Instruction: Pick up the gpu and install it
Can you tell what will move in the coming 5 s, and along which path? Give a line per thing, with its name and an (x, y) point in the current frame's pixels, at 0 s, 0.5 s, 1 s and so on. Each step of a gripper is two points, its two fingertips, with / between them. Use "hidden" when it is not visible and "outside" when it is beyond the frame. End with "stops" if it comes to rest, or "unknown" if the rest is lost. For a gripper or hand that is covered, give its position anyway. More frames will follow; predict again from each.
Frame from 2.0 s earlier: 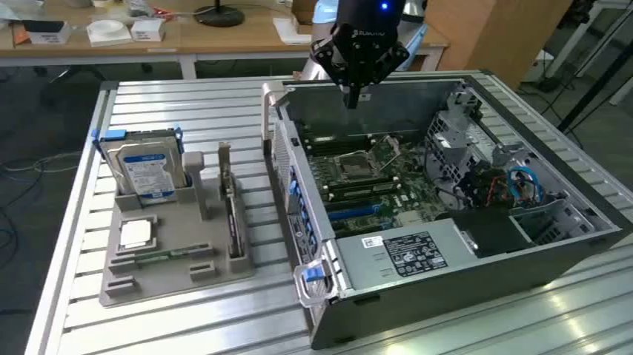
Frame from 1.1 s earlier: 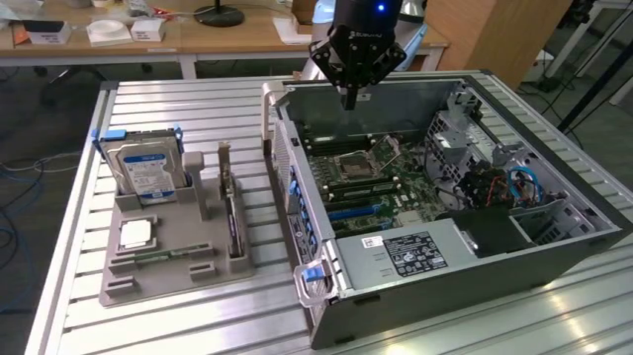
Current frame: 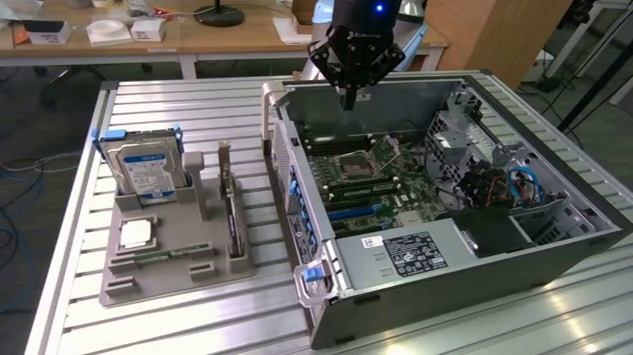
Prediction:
gripper: (345, 107)/(345, 108) (344, 108)/(343, 108) (342, 108)/(342, 108) (340, 108)/(340, 108) (338, 108)/(338, 108) (337, 109)/(337, 109) (336, 109)/(336, 109) (335, 109)/(334, 109) stops

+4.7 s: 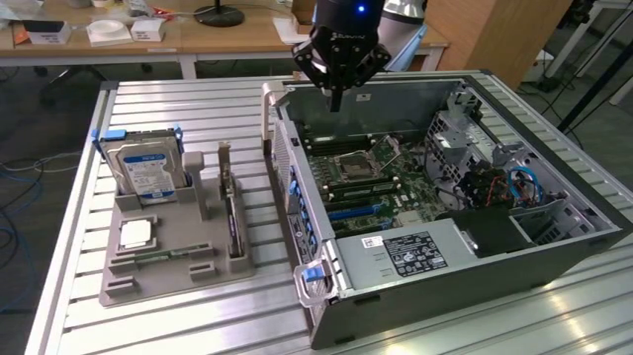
gripper: (331, 109)/(331, 109) (330, 109)/(330, 109) (329, 110)/(329, 110) (328, 110)/(327, 110) (326, 110)/(326, 110) (325, 110)/(325, 110) (323, 110)/(323, 110) (322, 111)/(322, 111) stops

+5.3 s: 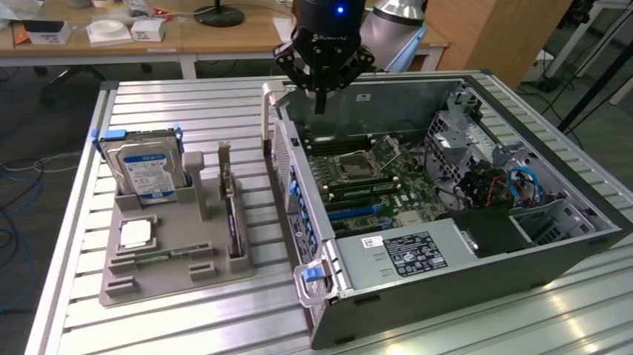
gripper: (316, 111)/(316, 111) (315, 112)/(315, 112) (313, 112)/(313, 112) (311, 112)/(311, 112) (310, 112)/(310, 112) (308, 112)/(308, 112) (307, 112)/(307, 113) stops

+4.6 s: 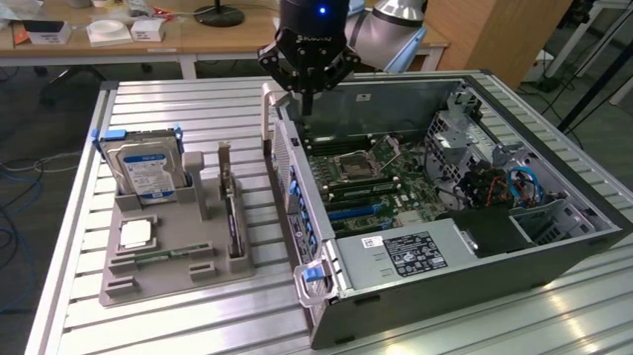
gripper: (304, 113)/(304, 113) (302, 113)/(302, 113) (301, 113)/(301, 113) (299, 114)/(299, 114) (297, 114)/(297, 114) (295, 114)/(295, 114) (293, 114)/(293, 114) (291, 114)/(291, 114) (289, 115)/(289, 115) stops

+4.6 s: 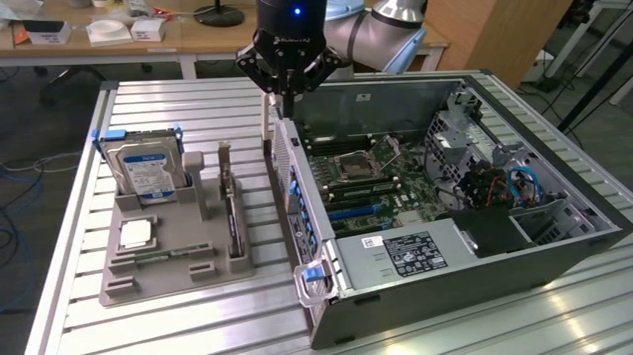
gripper: (286, 115)/(286, 115) (284, 115)/(283, 115) (281, 116)/(281, 116) (279, 116)/(279, 116) (276, 116)/(276, 116) (273, 117)/(273, 117) (270, 117)/(269, 117) (267, 117)/(266, 117) (264, 118)/(264, 118) stops

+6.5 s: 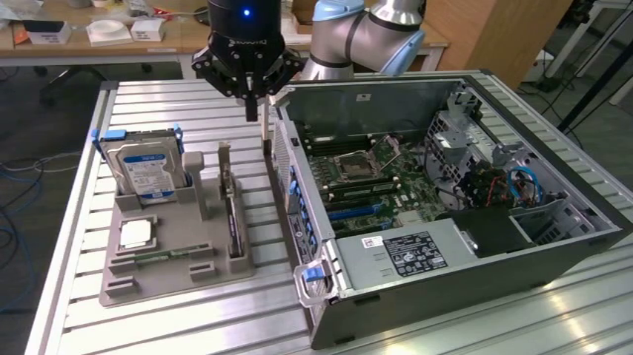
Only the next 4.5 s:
gripper: (252, 119)/(251, 119) (249, 119)/(249, 119) (246, 119)/(246, 119) (244, 120)/(244, 120) (243, 120)/(243, 120) (243, 120)/(243, 120) (244, 120)/(243, 120) (249, 120)/(238, 120) (255, 119)/(232, 120) (255, 119)/(232, 120)

